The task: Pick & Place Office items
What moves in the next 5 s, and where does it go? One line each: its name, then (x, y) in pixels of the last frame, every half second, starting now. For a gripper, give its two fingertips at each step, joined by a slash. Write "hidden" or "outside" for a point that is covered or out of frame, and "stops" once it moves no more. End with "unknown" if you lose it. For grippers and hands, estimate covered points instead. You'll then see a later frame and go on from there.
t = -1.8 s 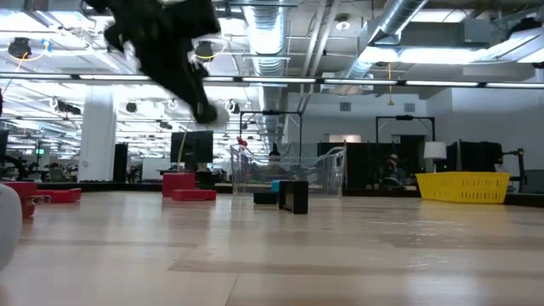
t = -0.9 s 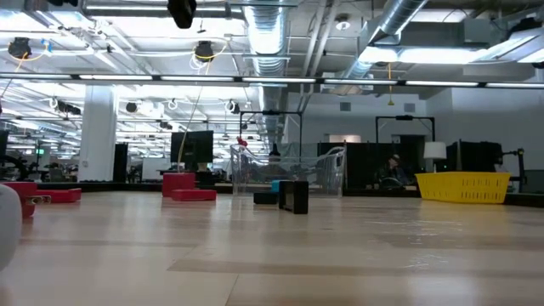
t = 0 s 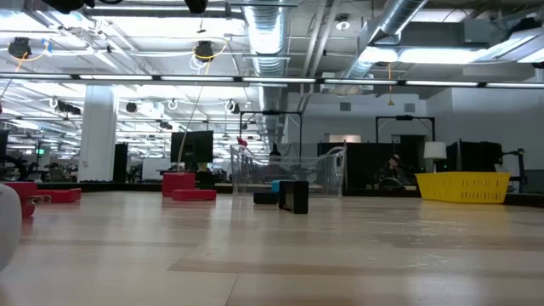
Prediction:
robot's left gripper: outside outside outside outside outside outside outside (184, 123)/(185, 119) (182, 122)/(186, 120) (175, 137)/(180, 138) (169, 146)/(175, 147)
robot's right gripper: outside outside outside outside outside outside outside outside (307, 2)/outside (291, 51)/(297, 54) (288, 107)/(295, 110)

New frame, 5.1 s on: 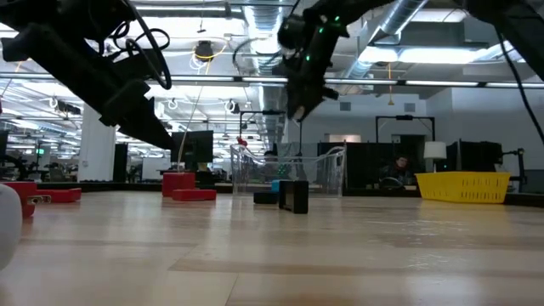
white rounded plug adapter: (298, 111) (302, 141) (306, 153) (309, 162) (311, 165) (312, 166) (308, 166) (311, 177) (314, 188) stops
robot's left gripper: (169, 146)/(175, 147) (171, 145)/(176, 145) (173, 144)/(178, 143) (173, 144)/(178, 143) (174, 143)/(179, 142) (175, 143)/(180, 141) (174, 143)/(180, 141) (173, 144)/(178, 144) (164, 155)/(165, 155) (165, 135)/(151, 121) (129, 61)/(77, 9)
robot's right gripper: (291, 121)/(299, 123) (297, 150)/(304, 150) (300, 160)/(306, 161) (303, 171)/(308, 173) (306, 172)/(311, 175) (307, 172)/(313, 175) (300, 172)/(307, 174) (301, 172)/(307, 174) (301, 157)/(307, 159) (296, 89)/(302, 95) (316, 27)/(320, 38)

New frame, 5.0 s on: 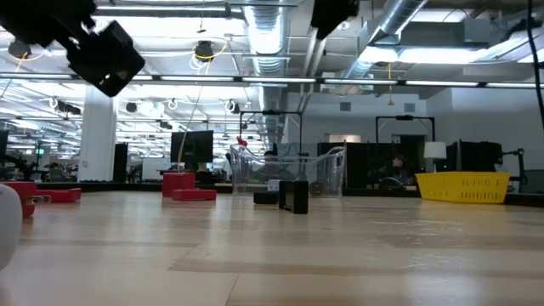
white plug adapter with prongs: (3, 226) (3, 226) (10, 228) (26, 221) (41, 212) hidden hidden hidden hidden hidden hidden
robot's left gripper: (129, 61)/(77, 9) (101, 125)/outside (68, 205)/outside (50, 223)/outside (101, 166)/(43, 161) outside outside outside outside stops
robot's right gripper: (316, 27)/(320, 38) outside outside outside outside outside outside outside outside outside outside

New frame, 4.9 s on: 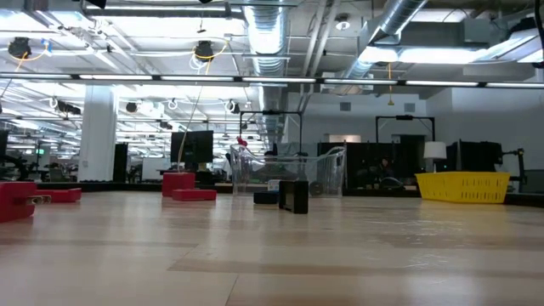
robot's left gripper: outside outside (228, 37)/(214, 14) (193, 111)/(187, 105) (172, 104)/(165, 92) (170, 103)/(163, 90) (168, 106)/(160, 93) (168, 105)/(160, 91) (167, 107)/(159, 95) (157, 85)/(140, 73) (154, 98)/(137, 92)
robot's right gripper: outside outside outside outside (276, 87)/(281, 91) (280, 144)/(288, 148) (295, 165)/(302, 167) (293, 168)/(302, 170) (290, 164)/(298, 166) (281, 98)/(288, 104) (314, 56)/(319, 68)

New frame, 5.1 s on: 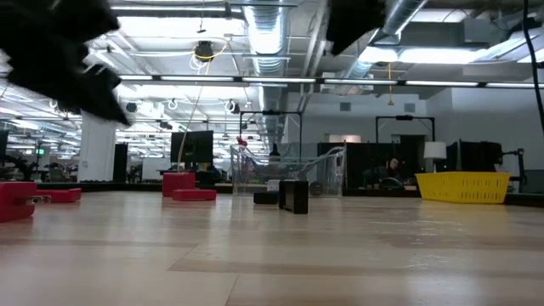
red USB drive: (14, 201) (14, 201) (16, 200) (22, 197) (29, 194) (111, 158) (212, 112) (268, 116) (260, 137) (257, 140) (259, 151)
robot's left gripper: (130, 123)/(110, 117) outside (13, 150)/outside outside outside (158, 116)/(141, 97) (243, 107)/(250, 99) (266, 126)/(273, 122) (253, 142)/(261, 140) (249, 144)/(257, 142) (253, 156)/(261, 155)
robot's right gripper: (332, 39)/(336, 53) outside/(366, 9) outside outside outside outside outside outside outside outside outside

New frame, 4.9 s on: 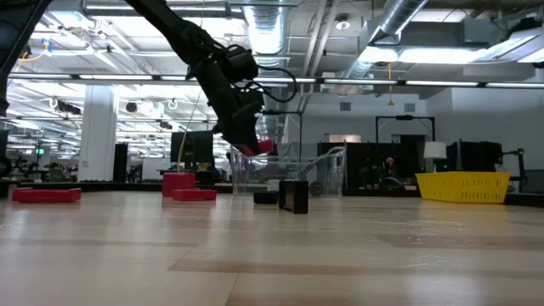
red USB drive: (258, 148) (263, 162) (268, 156) hidden hidden hidden hidden hidden hidden hidden hidden
clear plastic bin: (288, 171) (278, 168) (277, 170) (277, 170) (278, 170) (280, 171) stops
robot's left gripper: (250, 154)/(257, 153) (254, 166)/(262, 166) (258, 160)/(267, 159) (290, 141)/(293, 140) (310, 133)/(310, 133) (336, 150)/(336, 150) (328, 153)/(328, 153) (281, 157)/(281, 157) (228, 166)/(228, 166) (169, 145)/(170, 144) (150, 150)/(138, 161)

